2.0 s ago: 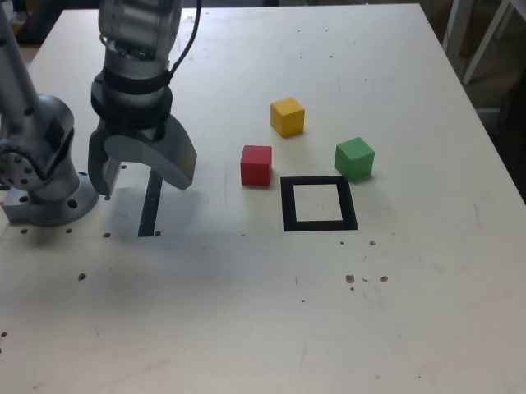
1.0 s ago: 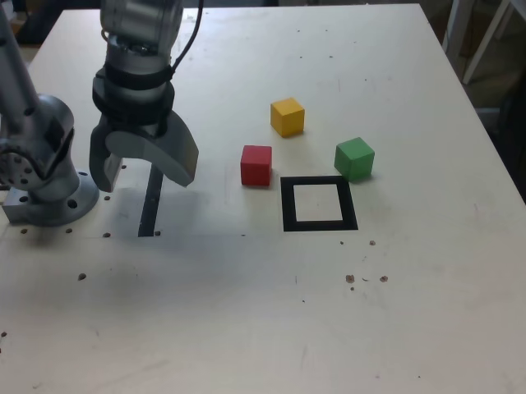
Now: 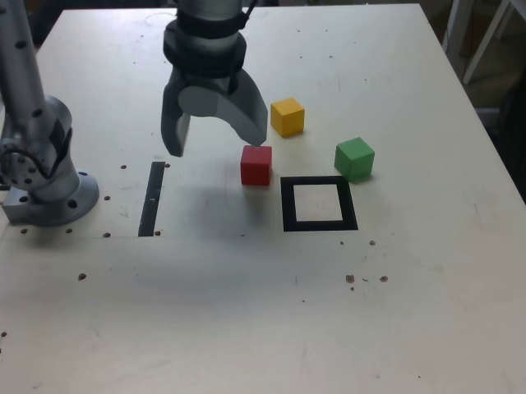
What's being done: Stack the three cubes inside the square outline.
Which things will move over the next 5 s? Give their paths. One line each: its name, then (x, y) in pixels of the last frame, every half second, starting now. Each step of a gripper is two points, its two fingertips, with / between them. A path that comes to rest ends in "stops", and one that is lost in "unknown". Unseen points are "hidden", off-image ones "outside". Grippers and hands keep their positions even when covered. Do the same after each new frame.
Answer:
red cube: (256, 166) (256, 166) (256, 166) (256, 166) (247, 165) (260, 168) (286, 180) (313, 192) (314, 192) (317, 195) (317, 195)
gripper: (254, 161)/(182, 147) (282, 161)/(216, 149) (288, 177)/(228, 164) (262, 181)/(230, 173) (247, 177)/(229, 172) (264, 180)/(245, 176) (301, 191)/(280, 187) (317, 203)/(296, 199) (329, 204)/(295, 199) (358, 208)/(291, 196) (332, 144)/(262, 137)

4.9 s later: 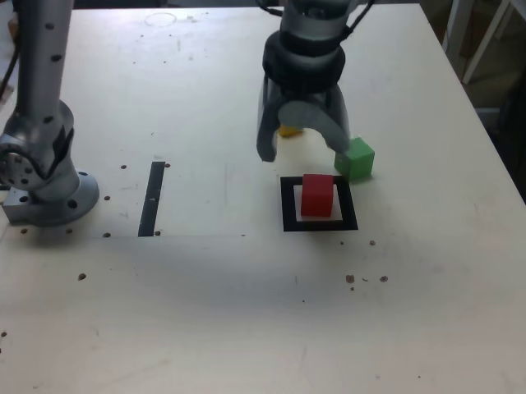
yellow cube: (288, 117) (288, 117) (288, 117) (287, 117) (285, 115) (293, 109) (304, 123) (311, 143) (315, 155) (318, 165) (318, 172)
gripper: (342, 159)/(272, 151) (317, 112)/(255, 110) (309, 126)/(256, 122) (288, 132)/(263, 129) (279, 129)/(264, 127) (286, 125)/(271, 122) (308, 138)/(290, 134) (312, 156)/(293, 151) (318, 172)/(298, 167) (321, 181)/(302, 176) (362, 192)/(296, 174)

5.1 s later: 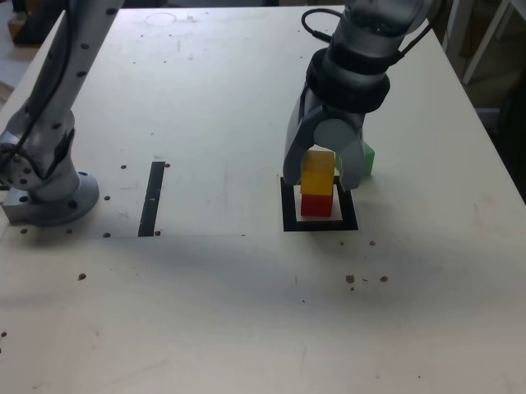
green cube: (354, 159) (354, 159) (354, 159) (354, 159) (354, 159) (354, 159) (354, 159) (353, 158) (355, 135) (345, 99) (313, 114)
gripper: (364, 193)/(295, 174) (354, 161)/(284, 144) (348, 121)/(285, 91) (378, 147)/(326, 106) (375, 168)/(330, 125) (372, 186)/(340, 151) (356, 167)/(344, 154) (356, 167)/(345, 155) (366, 142)/(352, 130) (352, 104)/(334, 96) (316, 127)/(296, 121)

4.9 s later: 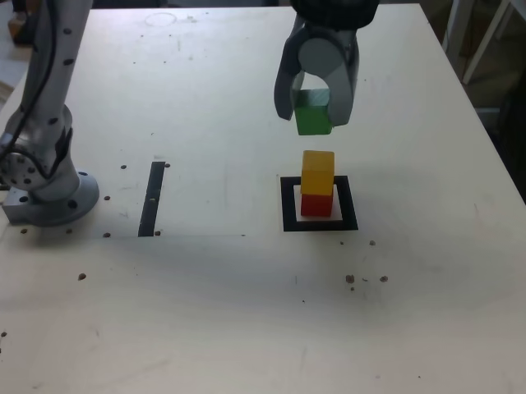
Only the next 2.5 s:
green cube: (313, 112) (311, 126) (314, 137) (318, 146) stops
gripper: (319, 123)/(299, 117) (313, 135)/(293, 130) (321, 151)/(298, 144) (367, 163)/(293, 142) (349, 126)/(271, 110) (267, 116)/(188, 103)

